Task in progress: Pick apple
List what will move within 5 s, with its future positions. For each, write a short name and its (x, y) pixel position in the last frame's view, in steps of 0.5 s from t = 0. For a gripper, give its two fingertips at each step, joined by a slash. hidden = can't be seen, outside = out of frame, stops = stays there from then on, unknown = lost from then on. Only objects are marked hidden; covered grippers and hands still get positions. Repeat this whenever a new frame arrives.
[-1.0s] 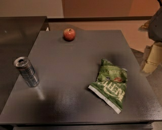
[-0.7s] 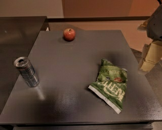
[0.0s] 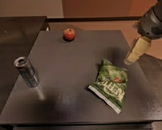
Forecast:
robot gripper: (127, 62)/(133, 26) (115, 57)/(125, 27) (103, 50)/(115, 27) (95, 48)/(108, 27) (87, 45)/(101, 27) (80, 43)/(94, 27) (73, 43)/(88, 27) (68, 43)/(83, 28) (65, 43)/(79, 28) (65, 42)/(78, 28) (65, 39)/(75, 29)

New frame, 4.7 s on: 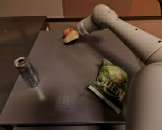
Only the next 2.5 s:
red apple: (69, 35) (70, 34) (69, 31) (68, 29) (67, 25) (67, 23)
robot gripper: (65, 41)/(77, 28) (66, 38)/(73, 29) (65, 36)/(71, 28) (64, 33)/(70, 25) (64, 31)/(70, 21) (65, 29)/(70, 19)

